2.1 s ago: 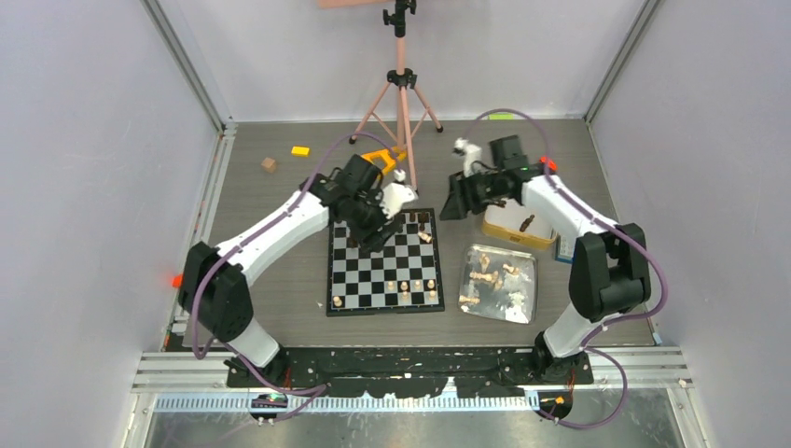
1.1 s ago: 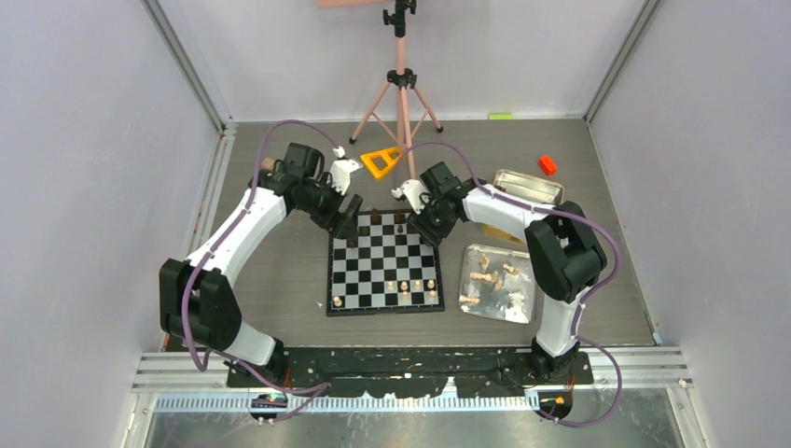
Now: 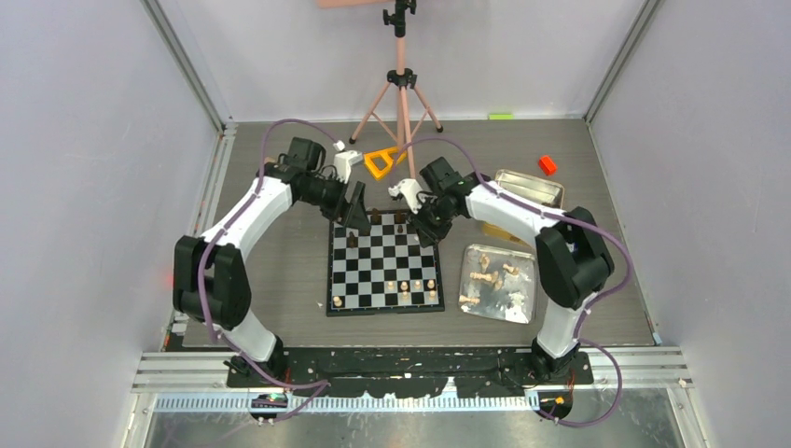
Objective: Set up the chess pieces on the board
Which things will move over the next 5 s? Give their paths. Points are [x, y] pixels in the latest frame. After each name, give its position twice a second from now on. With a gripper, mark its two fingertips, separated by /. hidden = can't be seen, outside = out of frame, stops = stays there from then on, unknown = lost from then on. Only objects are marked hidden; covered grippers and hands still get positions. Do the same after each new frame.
light wooden chess piece: [417, 235] [409, 219] [403, 214] hidden hidden hidden hidden [405, 214] [385, 225] hidden hidden
robot's left gripper: [355, 219]/[371, 227] [380, 206]/[391, 201] [394, 207]/[402, 195] [403, 204]/[408, 194] [405, 206]/[410, 197] [410, 206]/[412, 201] [412, 204]/[413, 201] [409, 210]/[410, 207] [384, 217]/[385, 217] [371, 274]/[372, 277] [368, 280]/[368, 283]
robot's right gripper: [423, 245]/[426, 241] [414, 228]/[417, 223] [413, 217]/[417, 212] [411, 216]/[414, 211] [413, 213]/[417, 209] [413, 211]/[416, 206] [414, 209]/[418, 205] [413, 218]/[424, 201] [449, 189]/[463, 179] [457, 219]/[469, 212] [457, 221]/[467, 214]

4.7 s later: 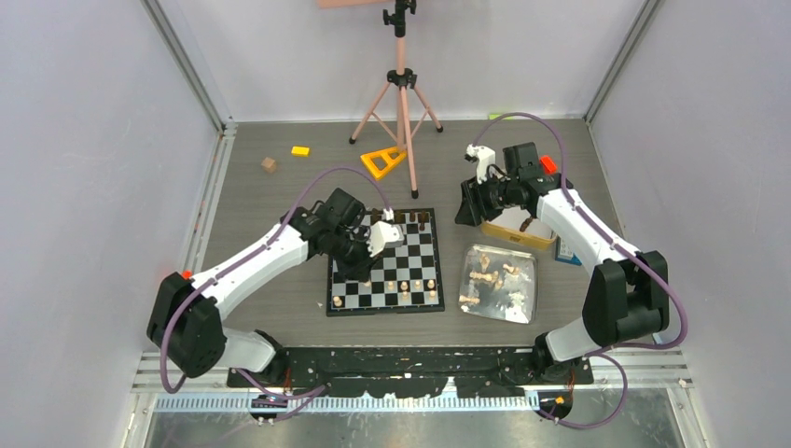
light wooden chess piece: [484, 261] [484, 261] [484, 261] [484, 261] [484, 261] [484, 261] [484, 261] [484, 261] [484, 261] [484, 259] [469, 258]
robot's left gripper: [368, 276]/[369, 279] [367, 284]/[368, 287] [360, 295]/[360, 298] [353, 297]/[353, 301] [351, 297]/[351, 300] [351, 287]/[352, 302] [368, 251]/[372, 272] [372, 249]/[377, 268] [372, 249]/[377, 269] [372, 249]/[377, 269] [363, 243]/[370, 261]
robot's right gripper: [457, 220]/[468, 214] [457, 221]/[467, 214] [457, 221]/[467, 214] [457, 221]/[467, 214] [457, 221]/[467, 215] [457, 223]/[467, 216] [475, 247]/[486, 238] [485, 262]/[496, 253] [485, 263]/[492, 258] [488, 262]/[490, 260] [479, 254]/[481, 252]

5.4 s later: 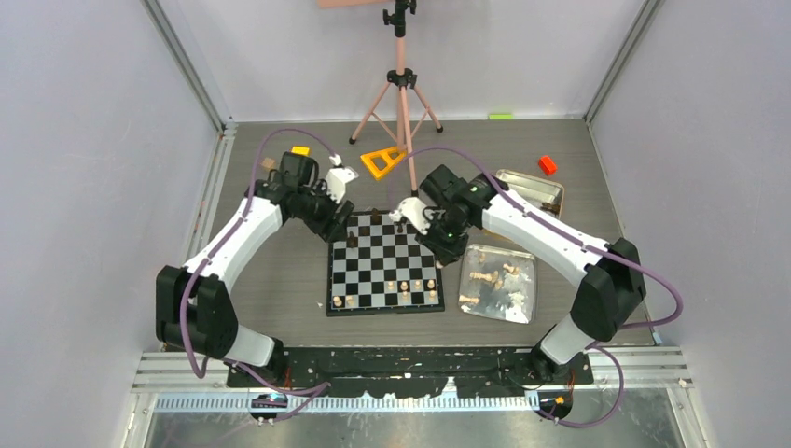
light wooden chess piece: [439, 264] [430, 276] [421, 289] [418, 295] stops
robot's left gripper: [334, 224]/[347, 237] [303, 213]/[320, 219] [302, 213]/[320, 218] [304, 213]/[321, 218] [304, 213]/[322, 218] [305, 213]/[322, 218] [305, 213]/[323, 218] [308, 213]/[325, 219] stops
robot's right gripper: [445, 261]/[446, 259] [421, 284]/[422, 282] [419, 292]/[419, 289] [422, 294]/[422, 291] [420, 294]/[421, 291] [420, 296]/[421, 291] [422, 297]/[424, 279] [477, 252]/[488, 240] [482, 257]/[494, 249] [480, 256]/[488, 250] [481, 256]/[484, 254]

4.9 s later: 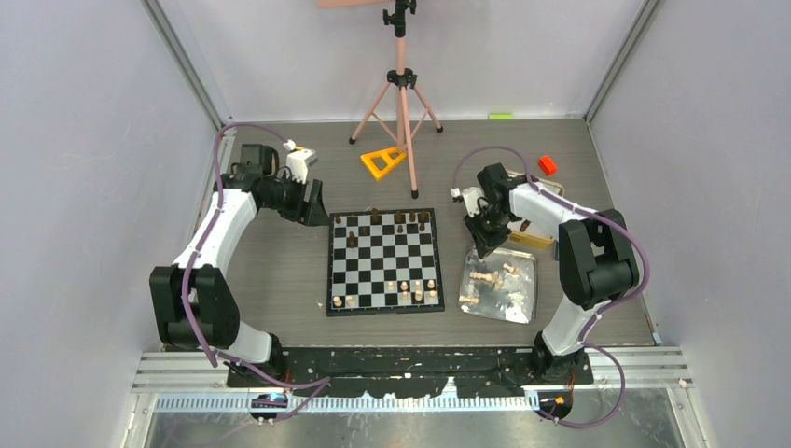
light wooden pawn: [482, 257] [466, 250] [407, 266] hidden [377, 287] [377, 287] [377, 287] hidden [377, 287] stops
robot's left gripper: [312, 214]/[329, 221] [311, 214]/[329, 221] [290, 213]/[311, 218] [260, 213]/[283, 213] [254, 213]/[277, 212] [257, 213]/[280, 211] [258, 213]/[280, 211] [260, 212]/[282, 211] [272, 209]/[291, 211] [279, 210]/[297, 212] [279, 210]/[298, 213]
robot's right gripper: [482, 256]/[484, 254] [466, 246]/[468, 244] [407, 262]/[407, 259] [379, 273]/[380, 269] [378, 285]/[378, 282] [378, 288]/[378, 284] [378, 290]/[379, 283] [378, 283]/[382, 265] [465, 246]/[477, 233] [507, 275]/[520, 268] [514, 276]/[522, 271]

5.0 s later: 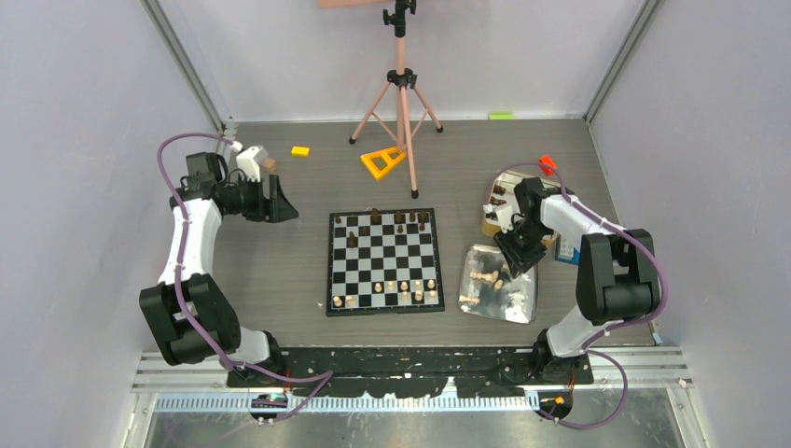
light wooden pawn: hidden hidden [496, 241] [464, 221] [456, 222] [458, 224] [458, 225] [459, 225] [408, 243] hidden hidden
robot's left gripper: [279, 210]/[298, 213] [281, 212]/[299, 214] [350, 209]/[362, 221] [427, 208]/[436, 216] [448, 211]/[454, 215] [453, 218]/[458, 220] [453, 218]/[458, 220] [457, 219]/[458, 220] [416, 226]/[416, 226] [361, 272]/[361, 273] [364, 281]/[365, 282]
robot's right gripper: [514, 276]/[522, 271] [516, 271]/[519, 269] [503, 238]/[505, 237] [467, 226]/[469, 225] [461, 226]/[463, 225] [460, 225]/[462, 224] [462, 228]/[464, 227] [463, 229]/[465, 228] [476, 233]/[478, 231] [477, 238]/[479, 237] [477, 240]/[479, 239]

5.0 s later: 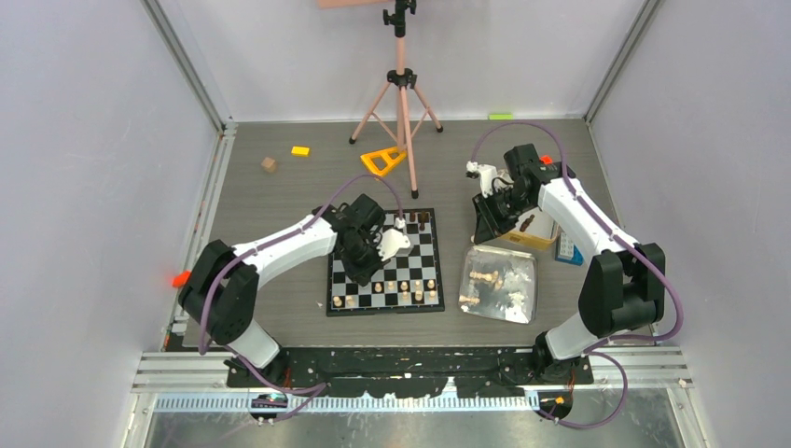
robot's left gripper: [365, 282]/[366, 283] [364, 285]/[365, 287] [365, 284]/[366, 286] [365, 283]/[367, 290] [359, 265]/[365, 280] [300, 234]/[317, 244] [247, 233]/[268, 233] stops
robot's right gripper: [477, 241]/[479, 240] [477, 242]/[479, 240] [477, 243]/[479, 241] [477, 243]/[479, 241] [463, 238]/[465, 236] [397, 230]/[399, 227] [356, 264]/[356, 261] [356, 286]/[356, 283] stops

